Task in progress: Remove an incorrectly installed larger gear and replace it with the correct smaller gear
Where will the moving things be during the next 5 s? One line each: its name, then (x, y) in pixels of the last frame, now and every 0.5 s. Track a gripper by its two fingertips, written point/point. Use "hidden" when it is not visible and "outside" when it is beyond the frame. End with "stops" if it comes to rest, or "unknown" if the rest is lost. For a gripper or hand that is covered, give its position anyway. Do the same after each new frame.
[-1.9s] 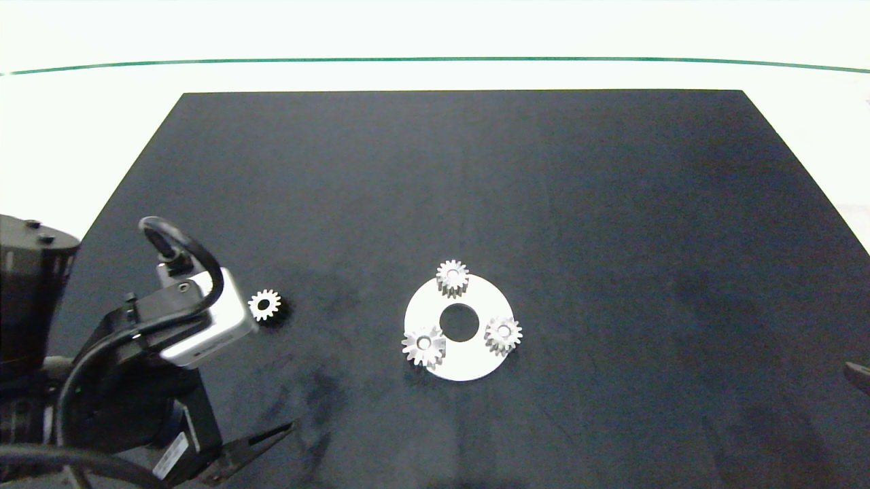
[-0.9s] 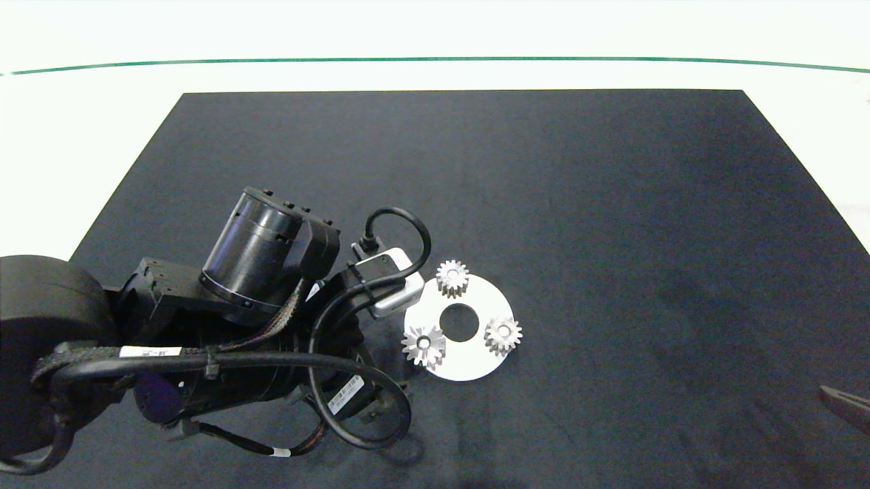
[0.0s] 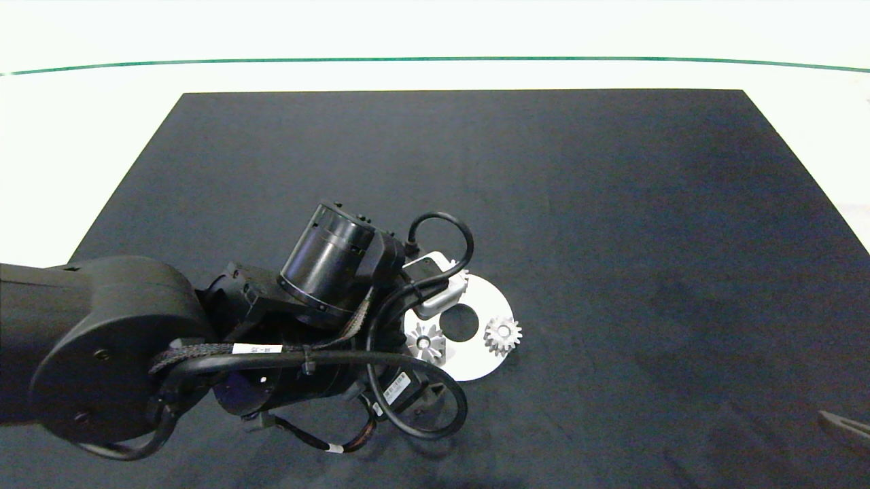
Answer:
large silver gear: (424, 346) (424, 346) (424, 346) (424, 346) (424, 346) (424, 346) (424, 346) (428, 343) (433, 340) (432, 335) (406, 332)
robot's left gripper: (391, 311)/(437, 383) (400, 308)/(444, 376) (403, 315)/(440, 372) (407, 323)/(437, 368) (411, 328)/(434, 363) (413, 334)/(429, 358) (418, 341)/(427, 355) (420, 344)/(426, 353) (427, 338)/(433, 347) (428, 336)/(435, 346) (404, 330)/(410, 341)
robot's right gripper: (828, 406)/outside (834, 407)/outside (839, 407)/outside (841, 408)/outside (843, 408)/outside (845, 408)/outside (845, 408)/outside (847, 408)/outside (848, 409)/outside stops

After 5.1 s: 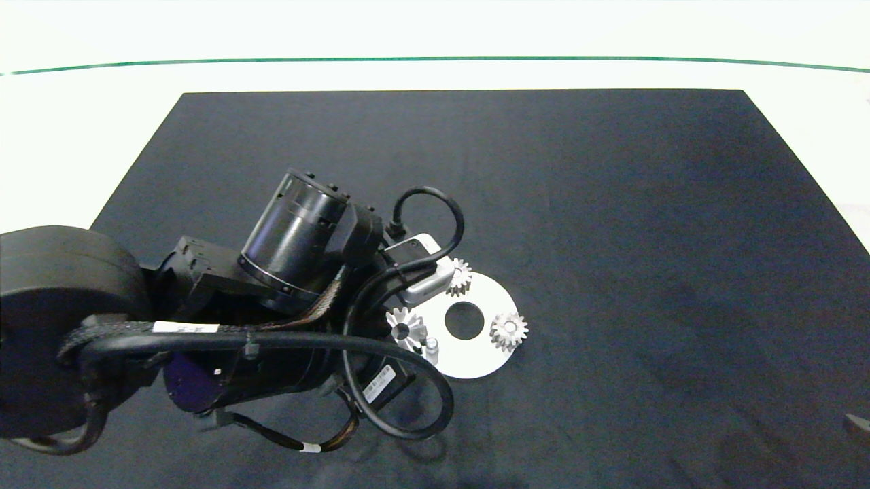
large silver gear: (402, 331) (331, 354) (304, 369) (308, 377) (312, 385) stops
robot's left gripper: (397, 331)/(404, 342) (325, 354)/(332, 364) (302, 372)/(309, 381) (305, 382)/(312, 391) (288, 356)/(339, 420) (293, 331)/(346, 392) (268, 292)/(326, 337) (248, 278)/(305, 312) (242, 281)/(299, 315) (233, 284)/(289, 319) (233, 287)/(285, 318)
robot's right gripper: (856, 409)/outside (862, 417)/outside (860, 420)/outside (859, 422)/outside (861, 422)/outside stops

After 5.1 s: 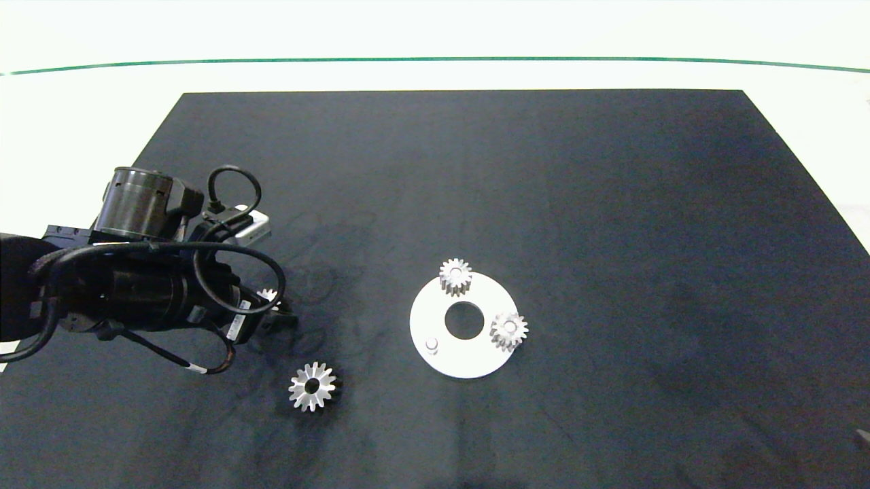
small silver gear: (266, 307) (266, 307) (266, 307) (265, 304) (262, 303) (260, 304) (260, 309) (263, 316) (291, 345) (337, 352) (372, 349)
robot's left gripper: (234, 287)/(284, 318) (238, 291)/(279, 316) (242, 297)/(275, 317) (247, 301)/(271, 315) (252, 303)/(267, 313) (256, 306)/(262, 310) (254, 314)/(258, 317) (257, 318)/(263, 322) (291, 346)/(296, 352) (333, 352)/(337, 359) (380, 342)/(385, 349)
robot's right gripper: (867, 425)/outside (868, 424)/outside (868, 424)/outside (868, 424)/outside (868, 424)/outside (868, 424)/outside (868, 424)/outside outside outside outside outside

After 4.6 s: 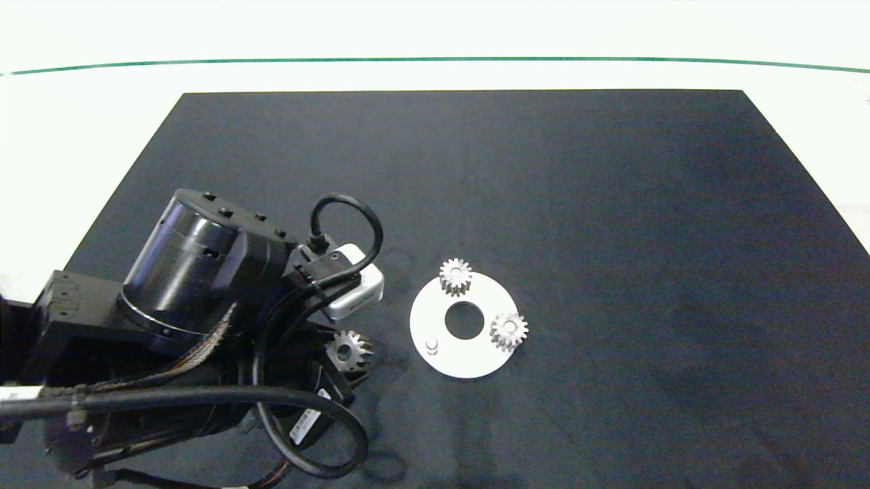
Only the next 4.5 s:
small silver gear: (347, 353) (378, 348) (409, 343) (425, 342) stops
robot's left gripper: (344, 351)/(349, 358) (387, 343)/(391, 349) (412, 340)/(417, 347) (423, 342)/(428, 349) (425, 345)/(430, 352) (427, 337)/(432, 343) (419, 334)/(424, 340) (398, 306)/(449, 374) (396, 302)/(447, 370) (337, 286)/(394, 351)

